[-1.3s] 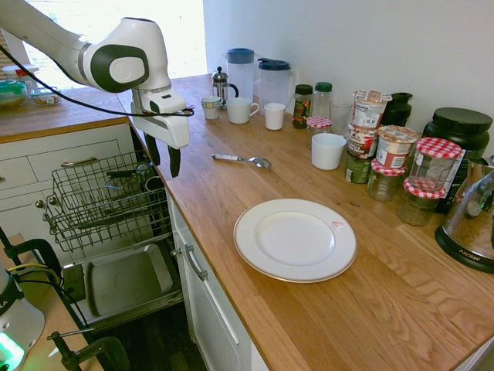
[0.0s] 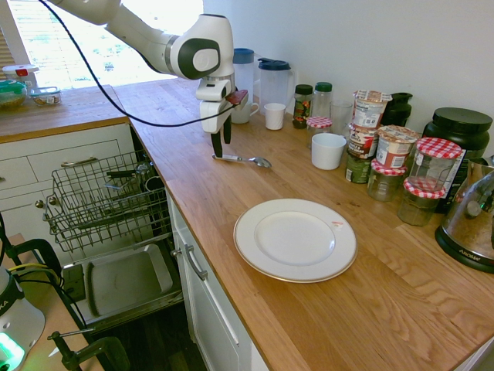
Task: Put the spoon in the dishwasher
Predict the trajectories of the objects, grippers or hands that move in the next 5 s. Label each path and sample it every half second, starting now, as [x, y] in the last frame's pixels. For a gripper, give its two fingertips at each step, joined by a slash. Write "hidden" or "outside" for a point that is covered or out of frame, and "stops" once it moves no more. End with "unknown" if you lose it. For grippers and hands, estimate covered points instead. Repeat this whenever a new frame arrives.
metal spoon with white handle: [242, 160] [242, 160] [242, 160] [242, 160] [241, 161] [229, 151] [186, 128] [137, 127] [114, 144] [100, 164] [89, 186]
gripper: [220, 155]/[228, 143] [237, 163]/[246, 153] [239, 168]/[249, 158] [241, 166]/[249, 158] [242, 166]/[247, 160] [235, 161]/[235, 160] [194, 126]/[194, 126] [139, 124]/[139, 124] [119, 151]/[119, 151] [108, 165]/[108, 164] [92, 186]/[92, 186]

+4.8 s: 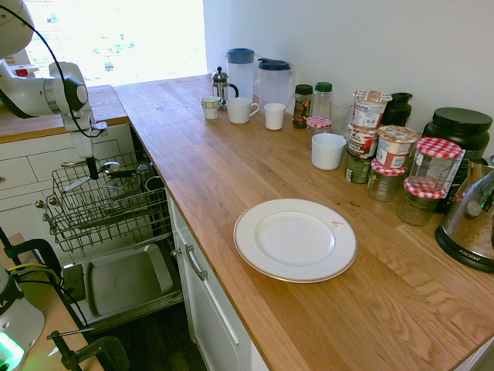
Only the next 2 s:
metal spoon with white handle: [92, 176] [89, 199] [93, 209] [96, 211] [96, 213]
gripper: [96, 176]/[96, 176] [94, 202]/[94, 201] [100, 208]/[100, 208] [103, 208]/[103, 208] [102, 201]/[103, 198]

